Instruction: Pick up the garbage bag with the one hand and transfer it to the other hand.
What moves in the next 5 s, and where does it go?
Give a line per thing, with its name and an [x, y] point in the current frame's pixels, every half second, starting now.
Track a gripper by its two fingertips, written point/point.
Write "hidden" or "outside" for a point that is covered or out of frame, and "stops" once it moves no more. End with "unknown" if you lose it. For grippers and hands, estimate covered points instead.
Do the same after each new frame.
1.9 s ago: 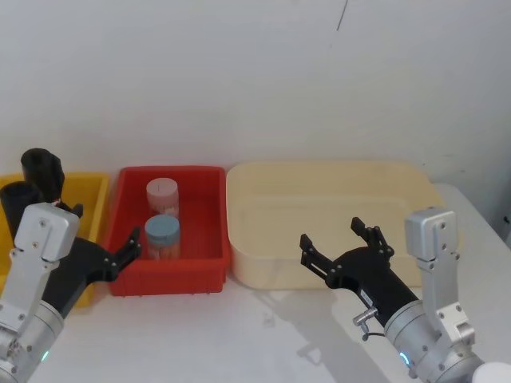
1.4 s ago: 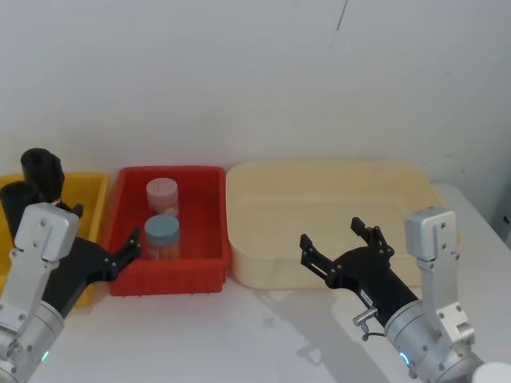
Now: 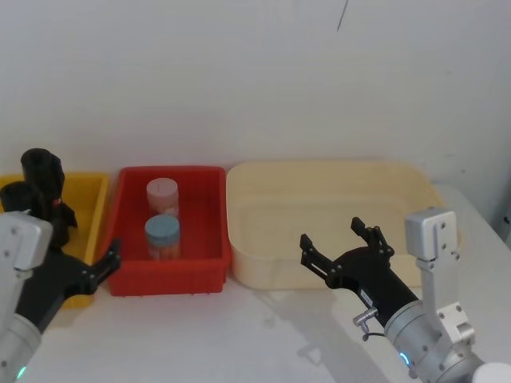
black garbage bag roll: [34, 233] [34, 233] [34, 233] [34, 233] [35, 233] [38, 230] [40, 211] [48, 146] [106, 111] [159, 113] [208, 123]
left gripper: [56, 218]/[117, 241] [34, 218]/[91, 239] [13, 217]/[65, 236] [1, 211]/[54, 226] [11, 201]/[58, 212] [26, 199]/[54, 210] [28, 179]/[55, 192] [36, 110]/[63, 126] [87, 74]/[114, 96] [141, 76]/[166, 99] [192, 85]/[216, 108]
right gripper: [304, 239]/[355, 222] [305, 239]/[357, 222] [307, 239]/[358, 222] [307, 239]/[359, 223] [307, 239]/[359, 223] [307, 239]/[359, 223] [307, 239]/[359, 223] [305, 239]/[356, 222] [300, 235]/[351, 216] [275, 224]/[325, 203] [244, 212]/[292, 188]

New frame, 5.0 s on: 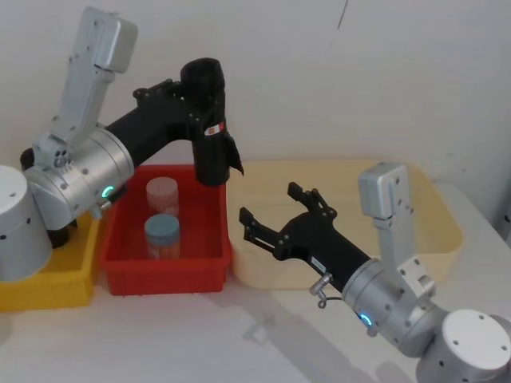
black garbage bag roll: [208, 123] [219, 124] [220, 124] [222, 124] [224, 124] [225, 124] [226, 124] [225, 125] [223, 126] [237, 125] [263, 125]
left gripper: [192, 85]/[216, 108] [204, 86]/[228, 108] [205, 86]/[230, 108] [207, 86]/[231, 108] [208, 86]/[232, 108] [210, 86]/[234, 107] [211, 86]/[235, 107] [211, 85]/[236, 107] [210, 84]/[237, 107] [200, 81]/[239, 108] [178, 81]/[228, 105]
right gripper: [244, 212]/[292, 188] [231, 199]/[279, 174] [224, 192]/[272, 167] [217, 184]/[266, 160] [211, 177]/[259, 153] [205, 172]/[254, 150] [199, 167]/[248, 147] [199, 164]/[241, 145] [204, 161]/[234, 145] [219, 156]/[246, 142] [246, 153]/[272, 141]

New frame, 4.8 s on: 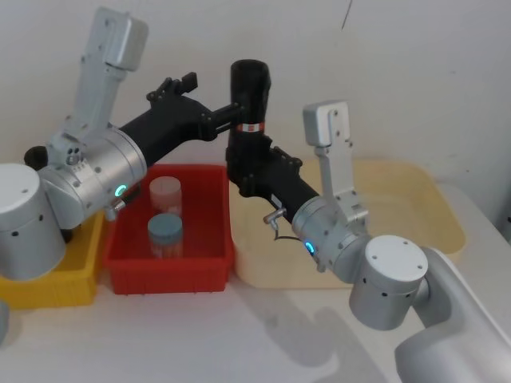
black garbage bag roll: [248, 124] [286, 126] [315, 168] [323, 210] stops
left gripper: [192, 78]/[240, 109] [156, 85]/[209, 99] [97, 99]/[152, 106] [73, 105]/[129, 109] [65, 107]/[121, 111] [63, 106]/[120, 110] [61, 107]/[119, 110] [63, 107]/[120, 110] stops
right gripper: [230, 153]/[256, 140] [269, 153]/[296, 141] [301, 168]/[332, 162] [302, 169]/[352, 158] [304, 140]/[355, 126] [275, 133]/[326, 114] [206, 162]/[254, 134] [170, 183]/[217, 154] [135, 205]/[181, 175] [105, 223]/[150, 192] [102, 218]/[148, 190]

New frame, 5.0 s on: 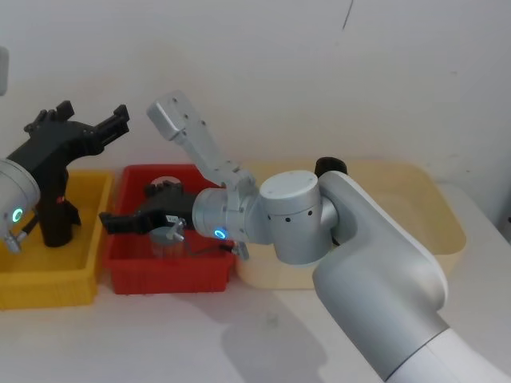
clear jar with blue lid: [164, 241] [164, 241] [164, 241] [163, 235] [163, 226] [164, 207] [194, 146] [236, 126] [244, 159] [252, 192] hidden
right gripper: [102, 218]/[148, 190] [118, 223]/[159, 191] [134, 233]/[171, 201] [141, 229]/[175, 201] [143, 218]/[174, 194] [146, 197]/[174, 179] [178, 133]/[210, 119] [219, 108]/[253, 96] [217, 119]/[257, 104] [215, 130]/[261, 113] [206, 146]/[255, 128]

